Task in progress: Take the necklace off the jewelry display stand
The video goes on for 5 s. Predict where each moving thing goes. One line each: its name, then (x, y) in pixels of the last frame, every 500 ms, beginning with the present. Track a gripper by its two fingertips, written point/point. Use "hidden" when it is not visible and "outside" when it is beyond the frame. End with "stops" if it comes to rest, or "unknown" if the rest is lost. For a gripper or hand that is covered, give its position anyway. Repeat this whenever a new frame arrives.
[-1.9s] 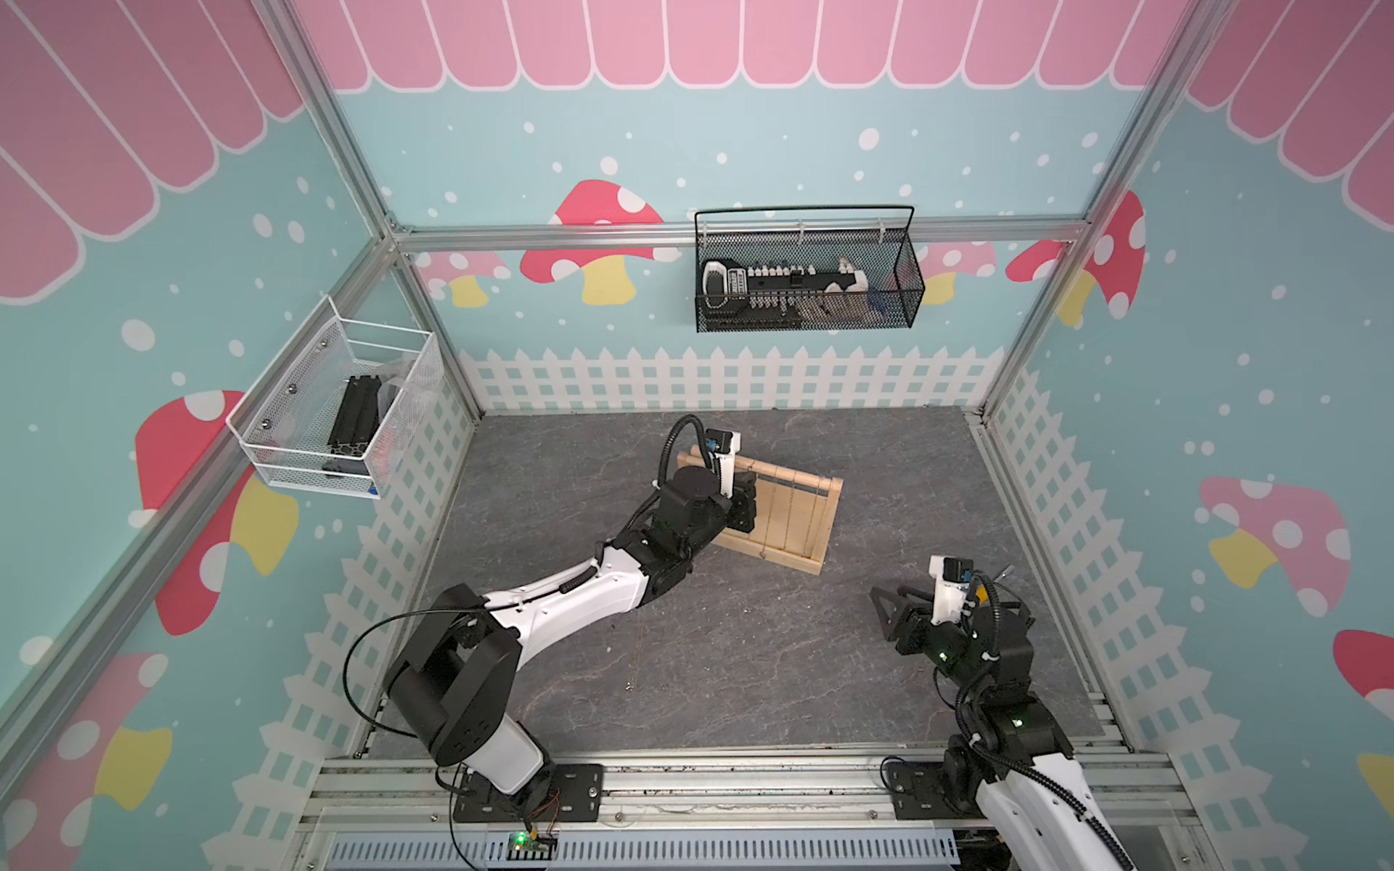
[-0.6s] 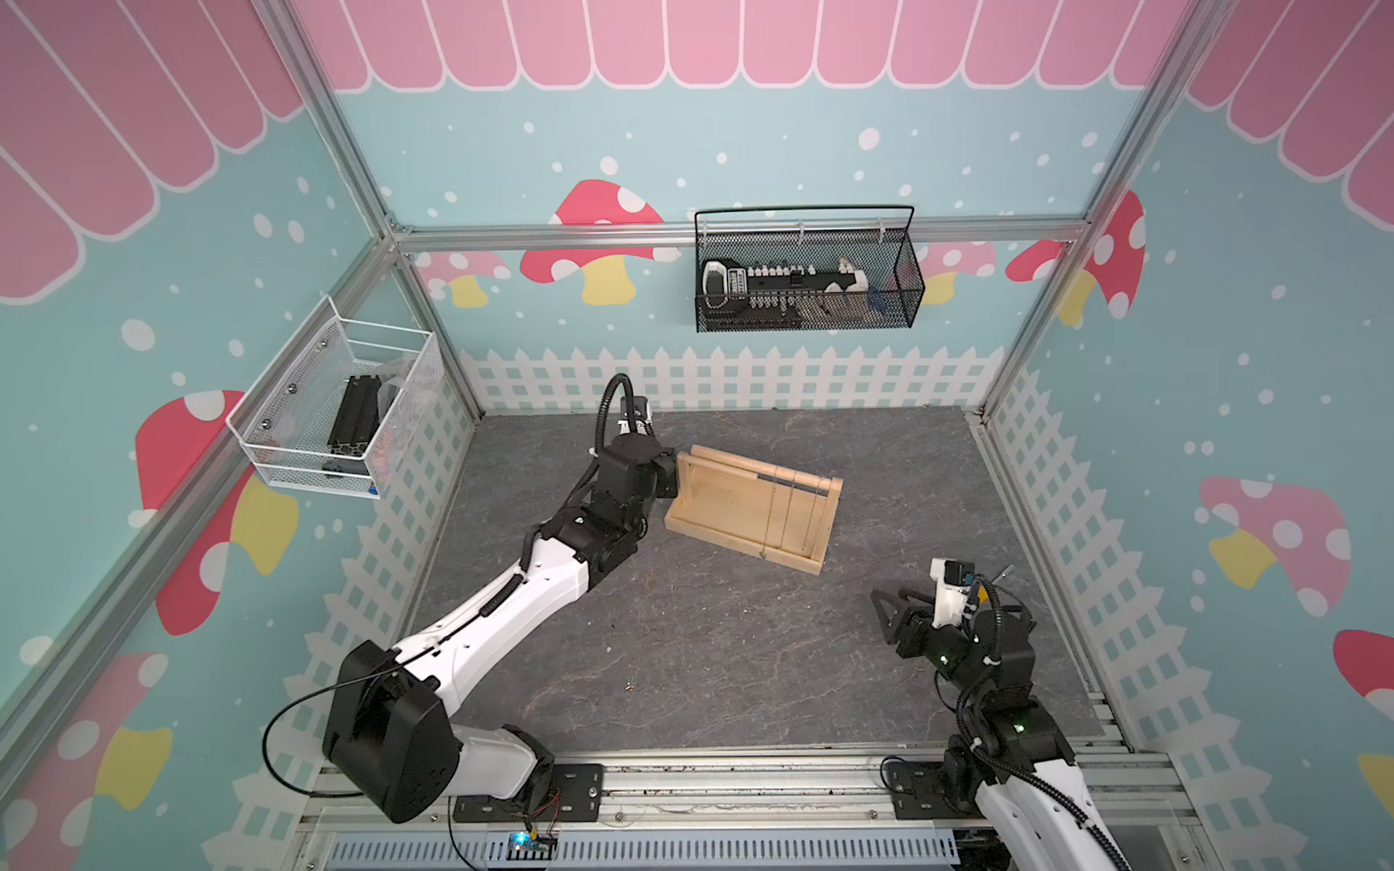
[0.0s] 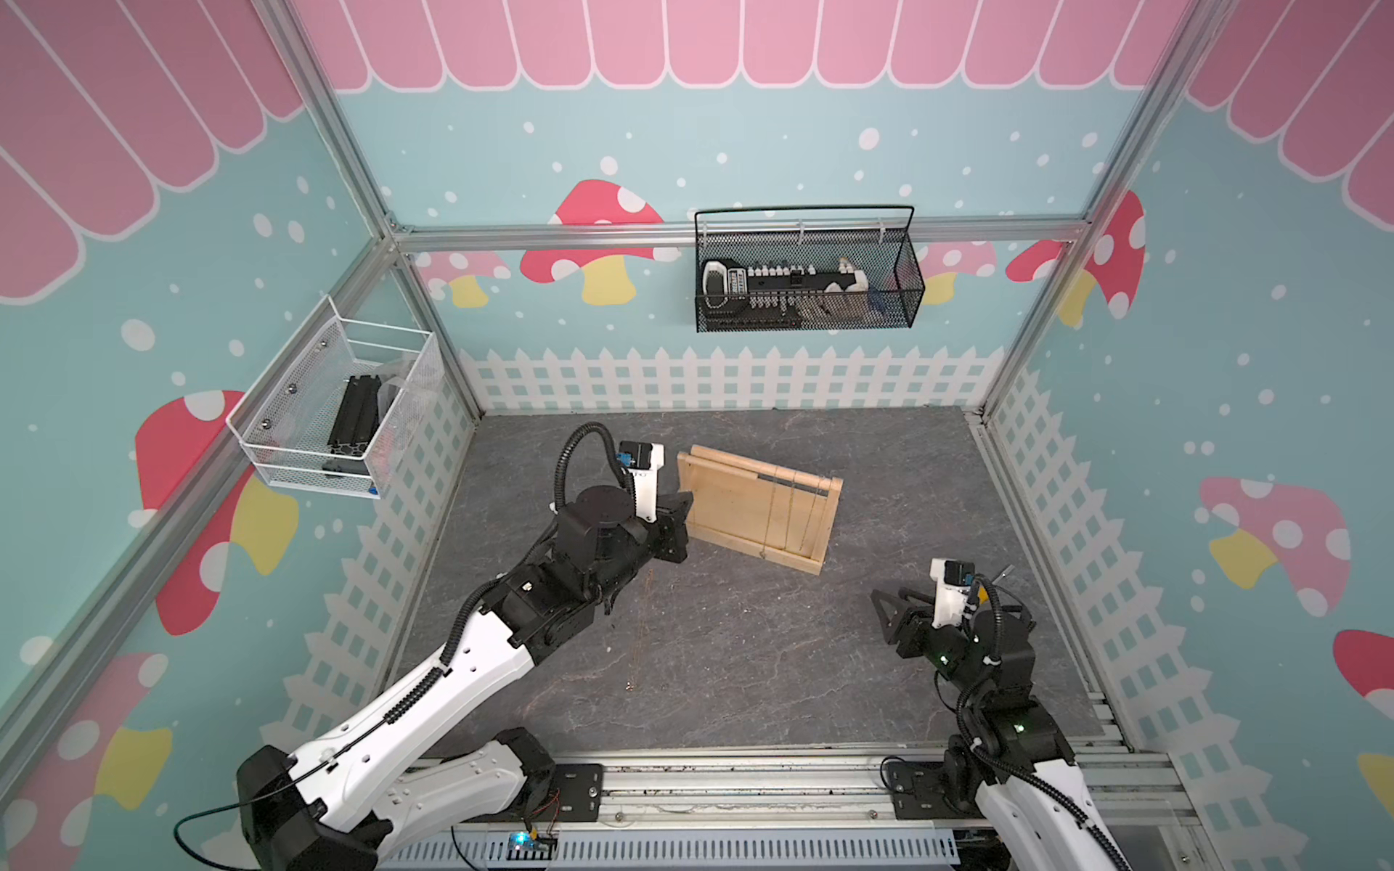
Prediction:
thin chain necklace with crescent pendant: (682, 557) (693, 608) (688, 624) (684, 641) (683, 653) (684, 659) (686, 664) (690, 663) (693, 660) (696, 649) (702, 642)
robot's left gripper: (690, 497)/(692, 498) (698, 569)/(699, 569) (690, 601)/(692, 602) (684, 629)/(686, 629) (684, 632)/(685, 633) (685, 641)/(687, 642) (685, 642)/(686, 642) (688, 643)/(689, 644) (698, 631)/(699, 632) (695, 597)/(697, 598) (700, 589)/(702, 589)

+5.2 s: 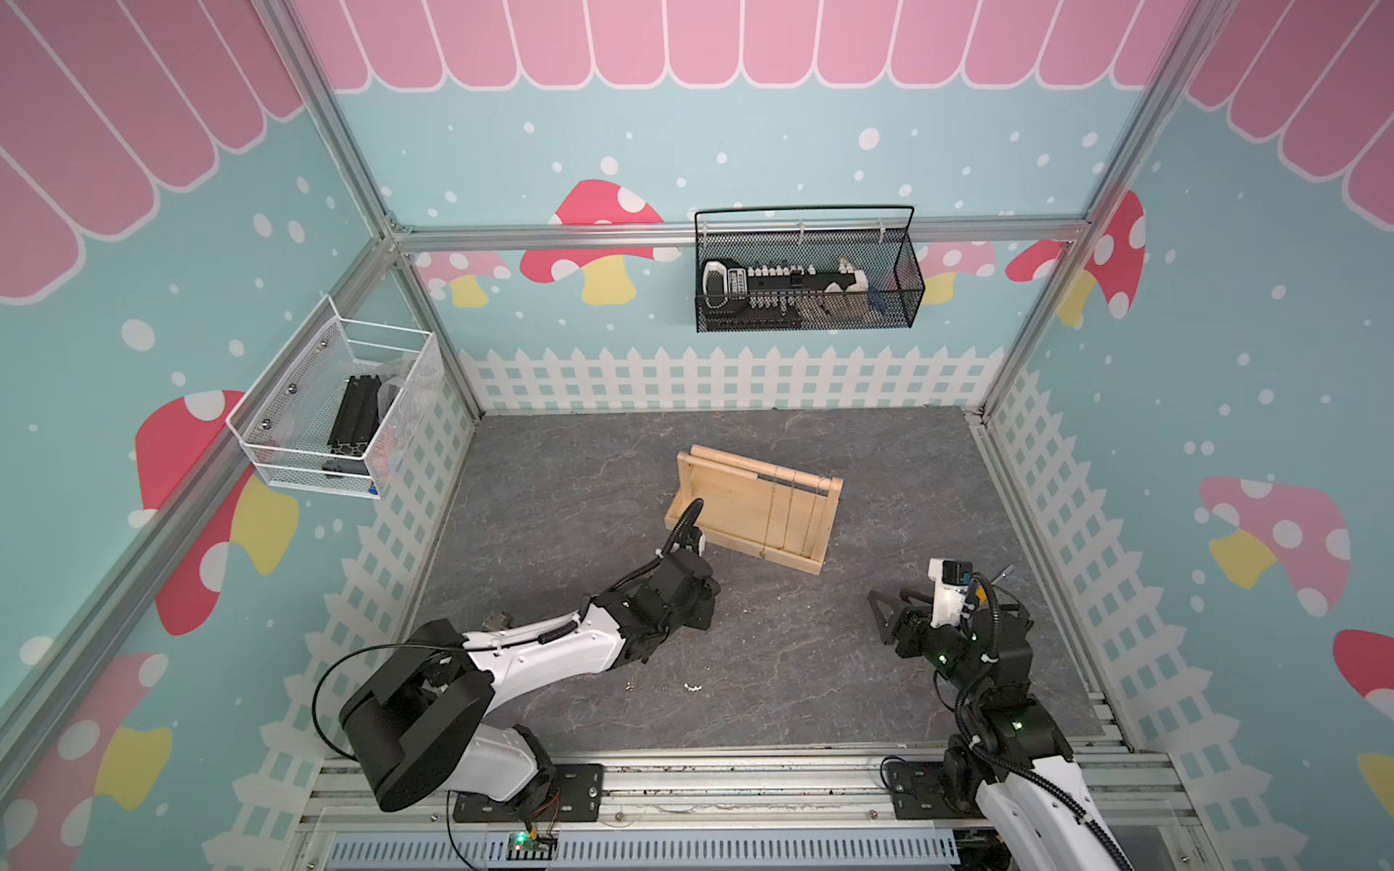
robot's left gripper: (700, 586)/(702, 586) (702, 583)/(704, 583) (699, 580)/(700, 581) (697, 579)/(704, 581) (723, 545)/(729, 546) (765, 502)/(773, 504) (775, 494)/(782, 496) (776, 484)/(784, 486) (768, 483)/(776, 485) stops

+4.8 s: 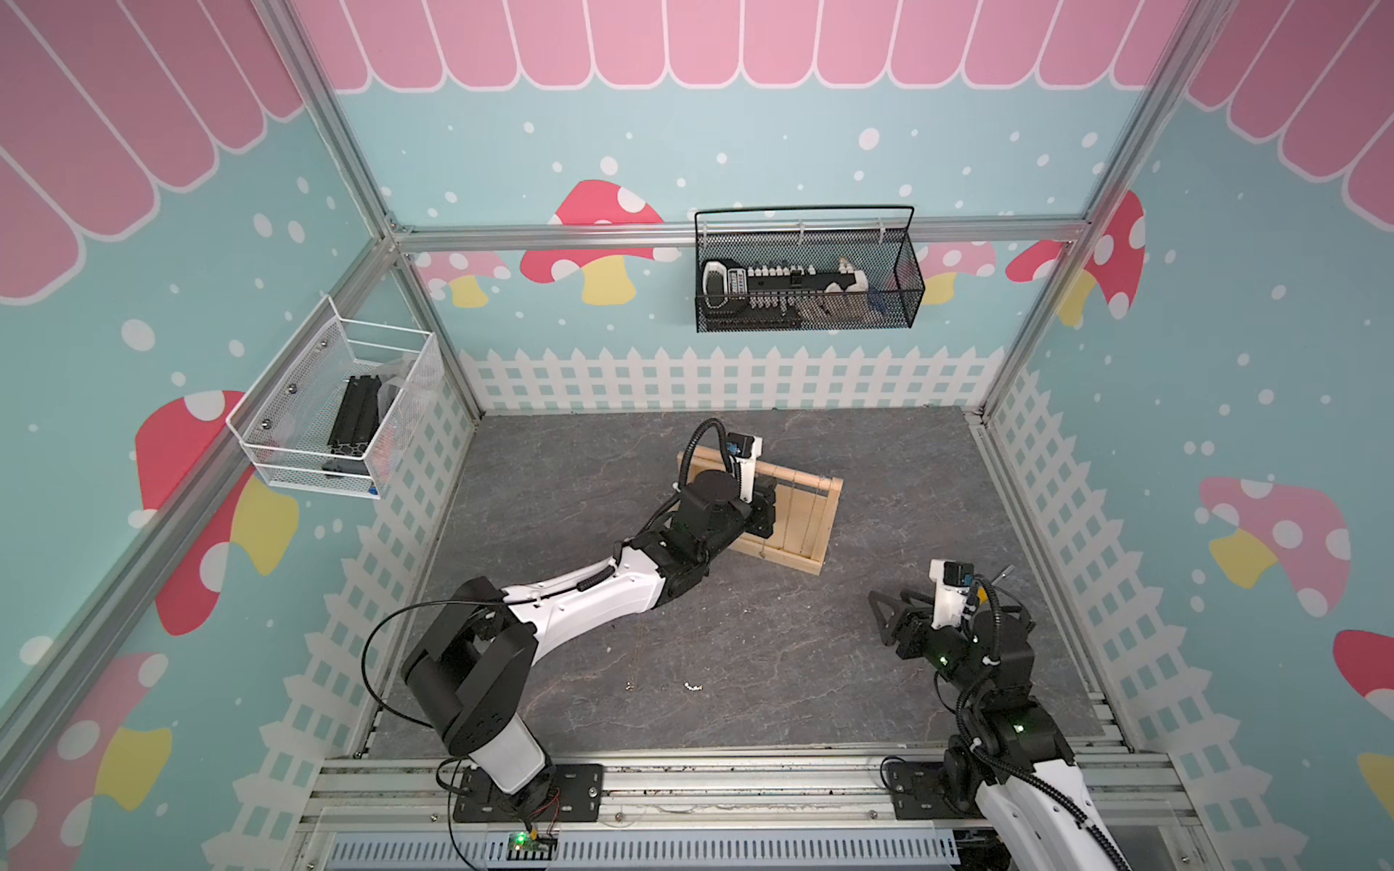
thin chain necklace with small pendant: (769, 518) (745, 514) (730, 531) (716, 548) (724, 597) (747, 666) (754, 685) (743, 682) (731, 679) stops
robot's left gripper: (774, 480)/(775, 481) (737, 454)/(739, 454) (664, 441)/(666, 441) (691, 469)/(693, 469) (734, 560)/(735, 561) (760, 647)/(761, 649) (763, 662)/(764, 664) (746, 657)/(748, 658) (729, 653)/(731, 655) stops

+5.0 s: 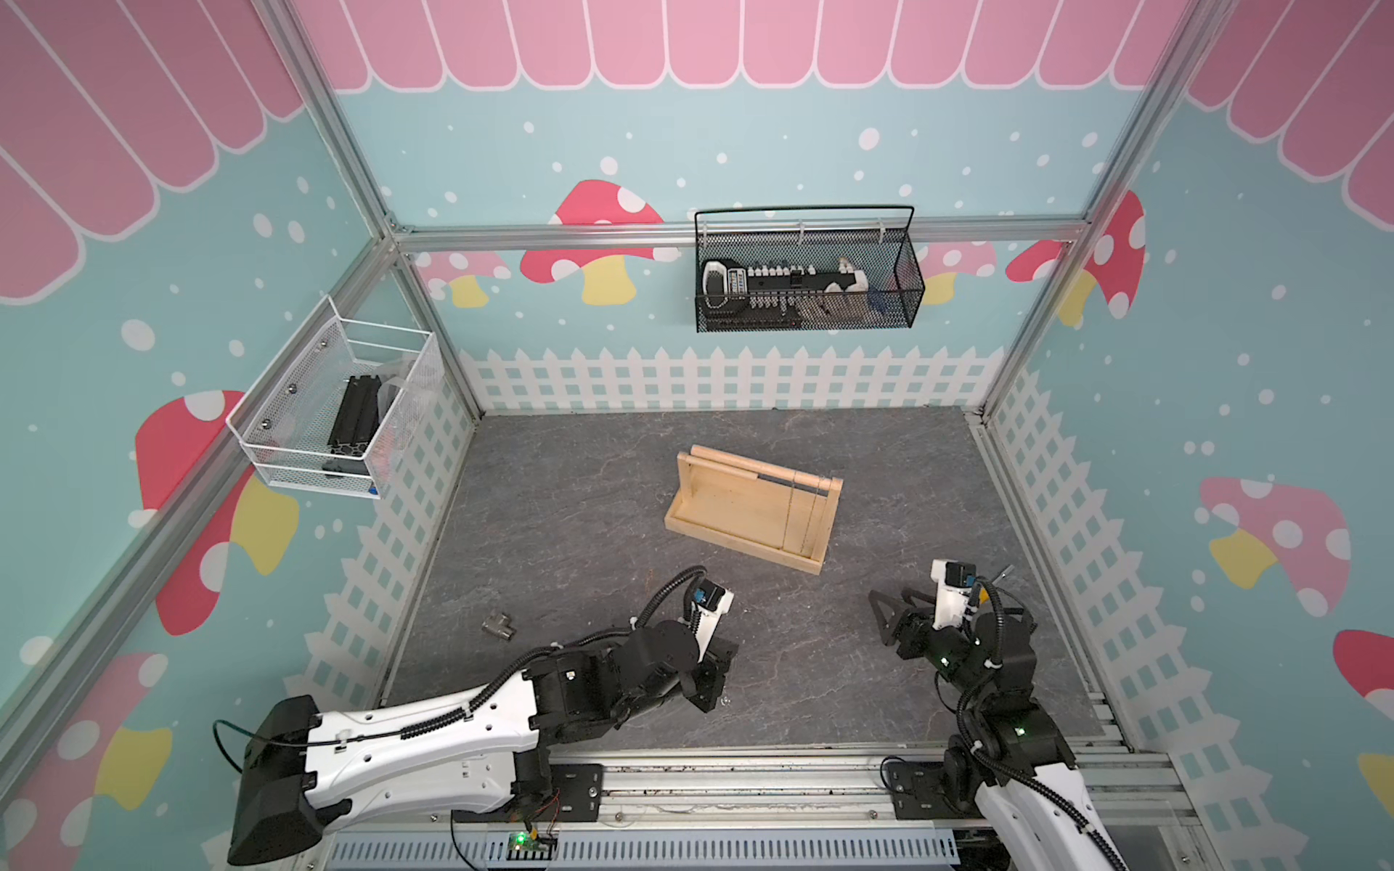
thin chain necklace with small pendant: (728, 675) (730, 662) (736, 651) (740, 647) stops
robot's left gripper: (735, 647)/(736, 648) (718, 608)/(720, 609) (731, 596)/(733, 597) (730, 592)/(732, 593) (732, 584)/(734, 584) (728, 579)/(730, 580) (728, 580)/(729, 581) (729, 578)/(730, 578) (724, 574)/(733, 577) (746, 543)/(756, 547) (786, 500)/(795, 505)

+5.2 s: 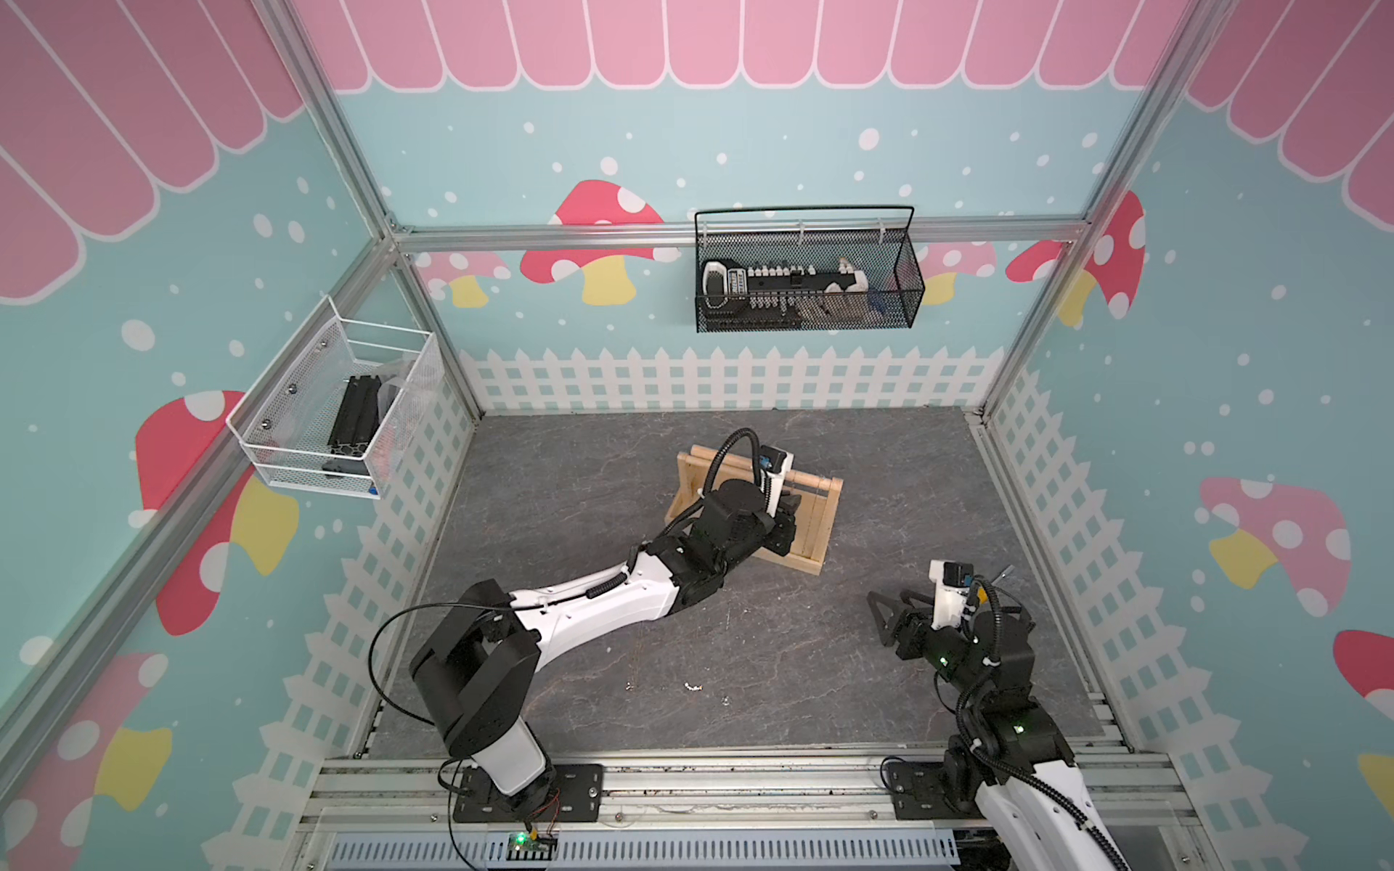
thin chain necklace with small pendant: (797, 525) (797, 525) (782, 522) (756, 517) (702, 507) (732, 564) (765, 626) (771, 650) (774, 669) (767, 674) (762, 675)
robot's left gripper: (790, 494)/(800, 498) (790, 489)/(799, 493) (793, 485)/(795, 486) (737, 449)/(739, 449) (668, 440)/(670, 440) (735, 507)/(737, 507) (771, 589)/(773, 590) (779, 627)/(780, 629) (785, 644)/(787, 645) (776, 648)/(777, 650) (766, 652)/(767, 654)

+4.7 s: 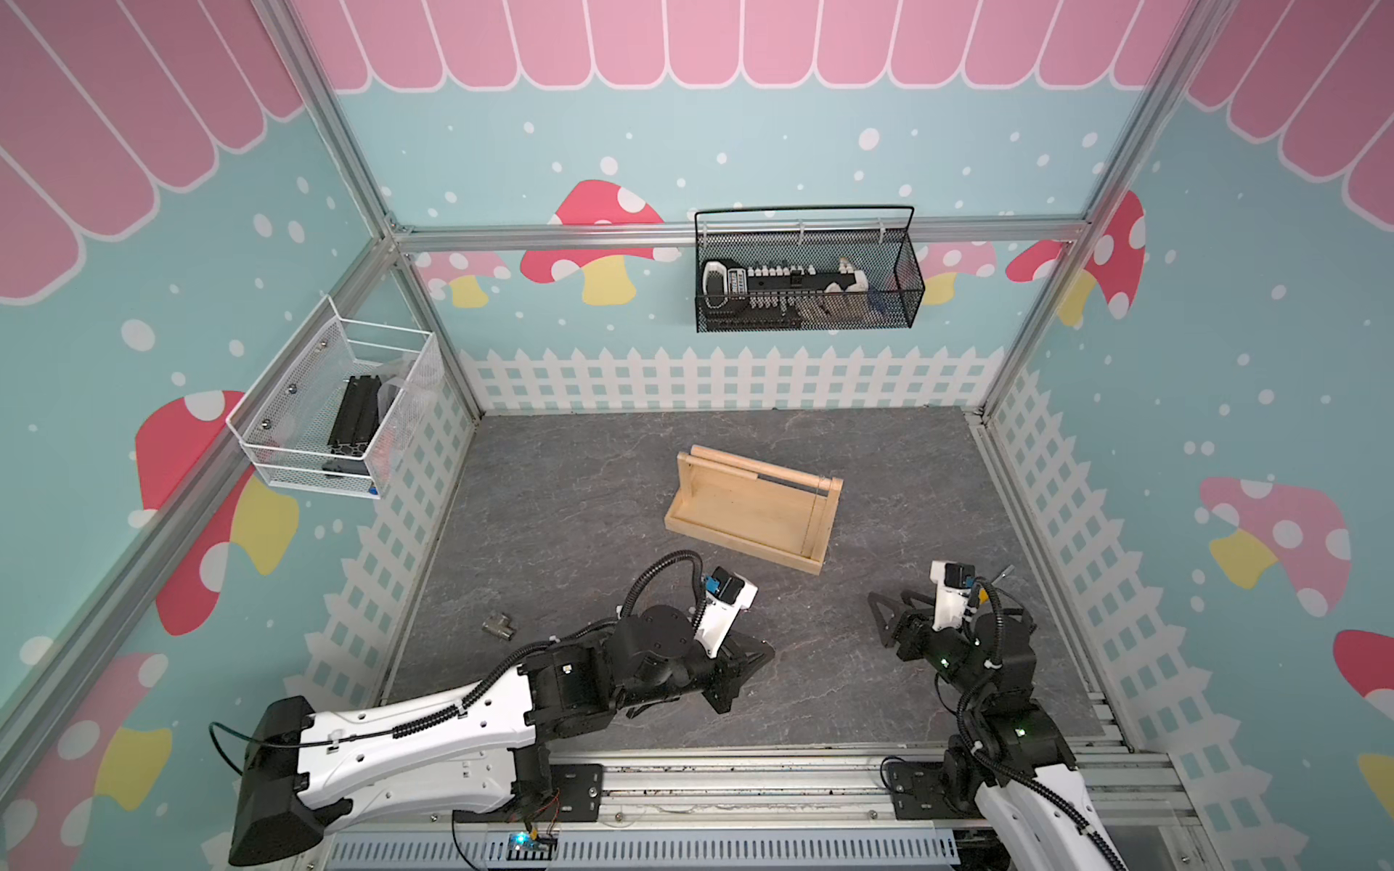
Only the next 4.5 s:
thin chain necklace with small pendant: (764, 675) (760, 675) (762, 668) (761, 654) (767, 646) stops
robot's left gripper: (772, 652)/(773, 653) (763, 650)/(764, 652) (771, 627)/(773, 629) (755, 600)/(756, 601) (764, 592)/(765, 593) (758, 583)/(760, 583) stops

